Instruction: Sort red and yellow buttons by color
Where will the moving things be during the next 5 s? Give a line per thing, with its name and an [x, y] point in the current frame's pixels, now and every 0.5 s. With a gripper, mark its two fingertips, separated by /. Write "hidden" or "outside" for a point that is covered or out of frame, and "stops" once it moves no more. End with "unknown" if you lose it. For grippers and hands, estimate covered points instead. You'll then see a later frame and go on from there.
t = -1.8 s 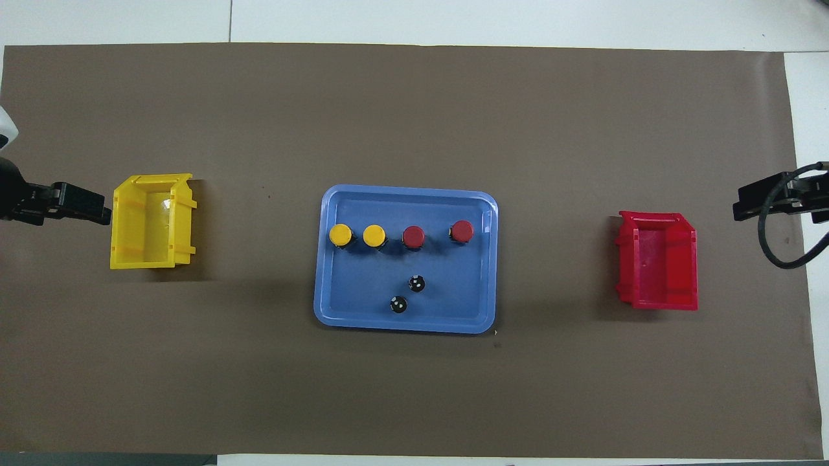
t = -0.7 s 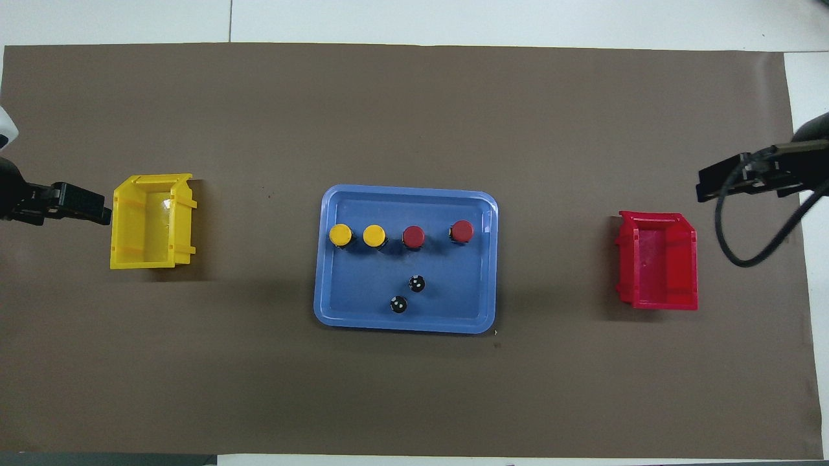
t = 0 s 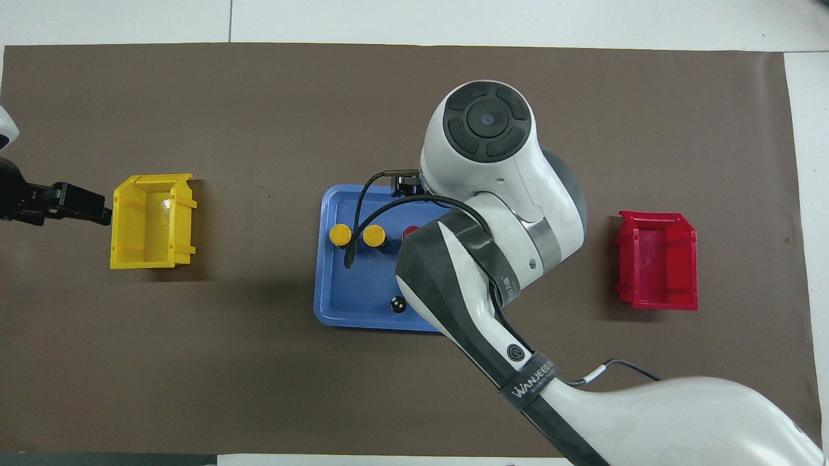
red button: hidden hidden hidden hidden hidden hidden hidden [671, 261] [659, 271] [660, 279] [661, 281]
yellow button: [341, 236] [341, 236] [341, 236] [341, 236] [341, 236] [341, 236] [341, 236] [341, 236] [340, 236] [314, 237] [170, 231]
robot's left gripper: [103, 216]/[39, 217] [99, 215]/[35, 218] [100, 215]/[36, 221] [105, 222]/[42, 227] [108, 222]/[45, 227] [280, 220]/[224, 230] [343, 228]/[302, 238] [350, 228]/[311, 237] [355, 234]/[323, 241] [337, 233]/[315, 238] [180, 227]/[153, 229]
robot's right gripper: [469, 194]/[414, 192] [478, 223]/[428, 222] [482, 231]/[441, 230] [479, 231]/[444, 231] [474, 230]/[452, 230] [520, 207]/[496, 208] [686, 241]/[660, 245] [690, 253]/[667, 256] [671, 266]/[649, 270] [676, 272]/[656, 276] [673, 276]/[652, 280]

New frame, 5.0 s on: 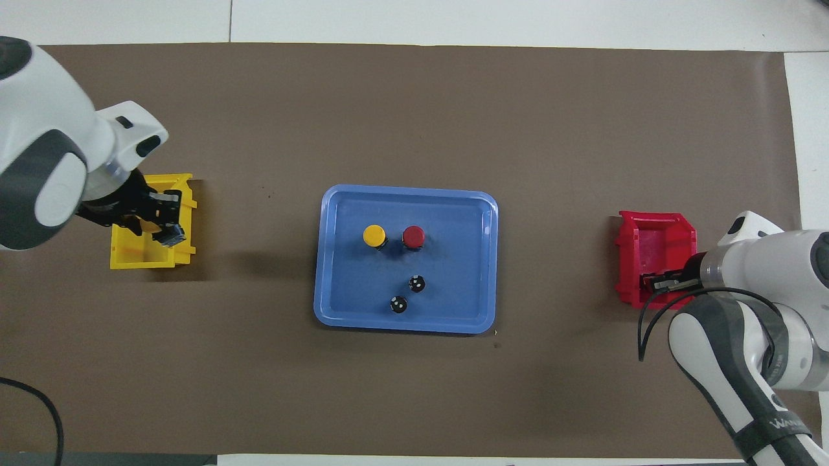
red button: [413, 237] [413, 237] [413, 237] hidden hidden hidden hidden hidden [639, 197] [664, 219] [665, 231]
yellow button: [161, 230] [133, 227] [144, 236] [148, 240] [149, 241] [149, 241] [149, 241] [149, 241] hidden [149, 241] [149, 241]
robot's left gripper: [172, 227]/[145, 228] [127, 226]/[103, 223] [146, 239]/[124, 236] [152, 243]/[120, 238] [119, 232]/[65, 224] [173, 209]/[116, 219] [227, 211]/[172, 223] [250, 200]/[197, 214] [366, 211]/[318, 226] [394, 226]/[351, 240] [380, 227]/[360, 235]
robot's right gripper: [673, 276]/[651, 280] [699, 251]/[663, 259] [554, 200]/[503, 205] [437, 211]/[394, 211] [429, 224]/[389, 223] [434, 230]/[396, 229] [430, 234]/[402, 233] [446, 215]/[424, 214] [662, 190]/[636, 193] [683, 208]/[661, 213] [692, 219]/[670, 224]

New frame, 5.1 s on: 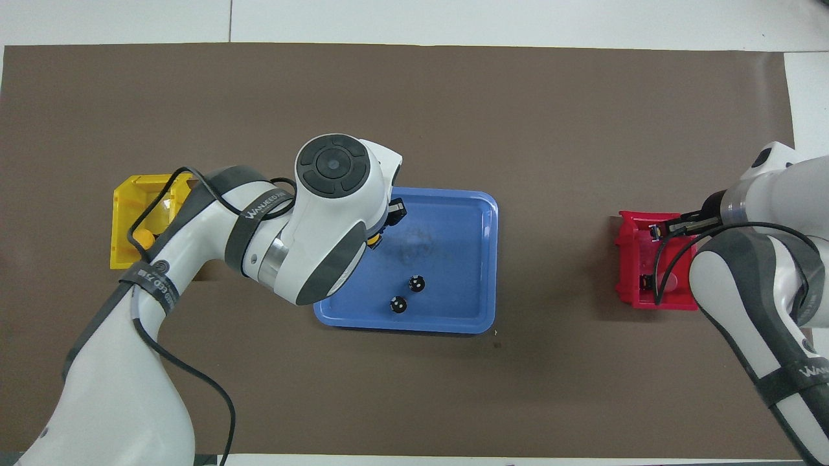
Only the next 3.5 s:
yellow button: [373, 237] [222, 207] [170, 199] [142, 195] [151, 197] stops
robot's left gripper: [373, 225]/[353, 233] [227, 196]/[203, 200] [127, 183]/[102, 185] [148, 188]/[126, 190] [159, 191]/[138, 193] [159, 190]/[136, 192] [164, 189]/[123, 193] [153, 186]/[109, 190]
robot's right gripper: [687, 222]/[665, 227] [675, 232]/[654, 237] [666, 240]/[646, 245] [669, 239]/[642, 245] [725, 205]/[672, 217] [820, 184]/[744, 190] outside/[770, 201] outside/[782, 202]

